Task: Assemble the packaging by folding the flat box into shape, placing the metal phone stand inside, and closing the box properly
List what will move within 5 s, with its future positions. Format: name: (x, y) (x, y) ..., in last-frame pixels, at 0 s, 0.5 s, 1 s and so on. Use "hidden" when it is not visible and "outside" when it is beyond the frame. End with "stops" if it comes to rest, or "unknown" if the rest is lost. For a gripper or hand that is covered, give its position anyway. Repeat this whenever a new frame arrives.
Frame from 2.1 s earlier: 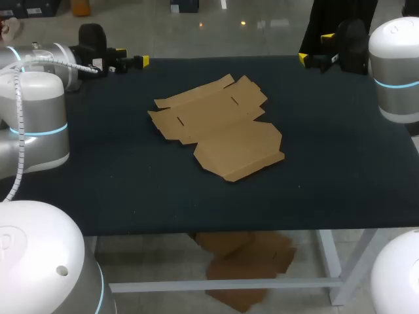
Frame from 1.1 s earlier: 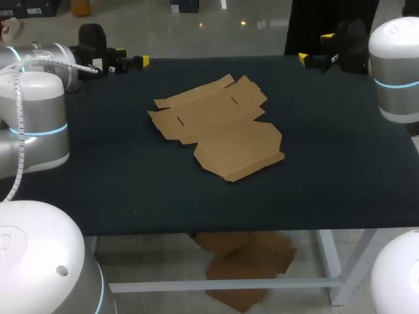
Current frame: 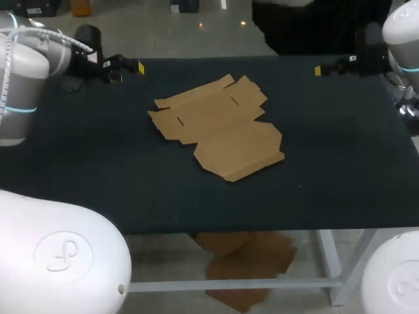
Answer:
flat brown cardboard box: (221, 128) (221, 128) (221, 128) (221, 128) (221, 128) (221, 128) (221, 128) (220, 128) (219, 132) (219, 142) (219, 147)
robot's left gripper: (127, 73) (127, 80) (131, 83) (133, 100) (142, 114) (149, 120) (156, 123) (158, 124) (157, 124) (157, 125) (163, 115)
robot's right gripper: (332, 71) (334, 76) (336, 78) (332, 86) (326, 92) stops

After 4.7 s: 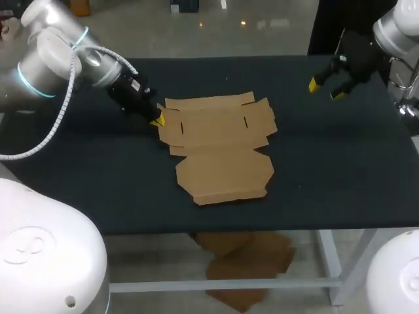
flat brown cardboard box: (219, 146) (218, 148) (217, 150) (215, 152) (215, 152) (215, 152) (215, 152) (212, 152) (207, 156) stops
robot's left gripper: (159, 122) (165, 111) (170, 108) (160, 109) (157, 117) (161, 121) (164, 124) (164, 121) (173, 111) (184, 107) (191, 101)
robot's right gripper: (325, 91) (325, 91) (325, 91) (325, 91) (325, 91) (325, 91) (327, 95) (327, 103) stops

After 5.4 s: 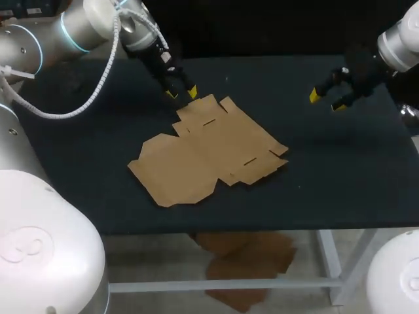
flat brown cardboard box: (205, 152) (205, 152) (205, 152) (205, 152) (205, 152) (205, 152) (206, 152) (210, 150) (217, 148) (222, 147) (222, 148)
robot's left gripper: (183, 92) (165, 94) (165, 110) (158, 124) (155, 131) (152, 137) (151, 139) (154, 133) (169, 120) (176, 118) (166, 108)

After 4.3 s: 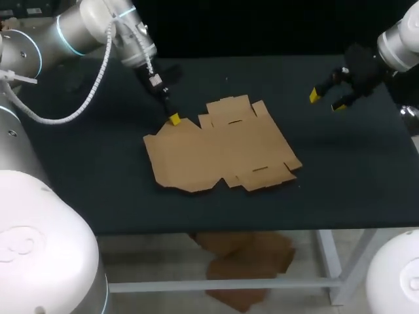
flat brown cardboard box: (221, 147) (222, 148) (223, 148) (223, 148) (223, 148) (223, 148) (224, 148) (225, 147) (223, 145) (223, 146) (221, 156)
robot's left gripper: (175, 119) (173, 108) (156, 115) (141, 129) (146, 138) (145, 144) (149, 147) (153, 147) (149, 131) (156, 121) (160, 118)

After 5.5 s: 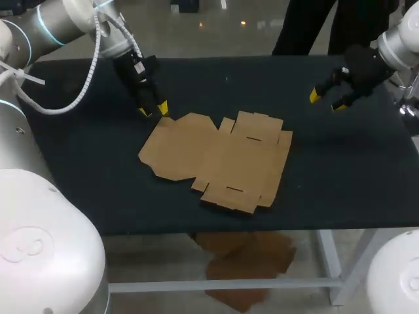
flat brown cardboard box: (221, 158) (221, 158) (221, 158) (221, 158) (221, 158) (221, 158) (221, 158) (221, 158) (220, 158) (222, 150) (225, 139)
robot's left gripper: (155, 110) (145, 103) (147, 109) (142, 111) (143, 114) (140, 110) (142, 113) (140, 114) stops
robot's right gripper: (326, 103) (326, 103) (316, 98) (307, 95) (301, 94) (288, 101) (278, 110) (270, 117) (269, 121) (275, 112) (285, 116)

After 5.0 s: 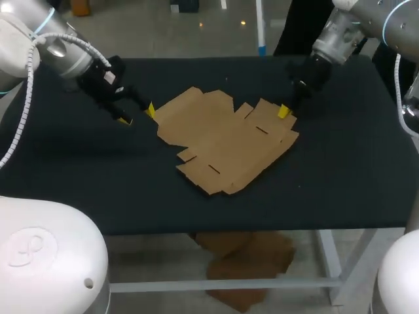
flat brown cardboard box: (225, 139) (224, 143) (223, 147) (223, 148) (223, 148) (223, 148) (224, 144) (225, 144) (222, 138) stops
robot's right gripper: (285, 116) (285, 123) (288, 126) (291, 123) (282, 123) (276, 128) (275, 129) (280, 134) (277, 136) (271, 140) (274, 145)

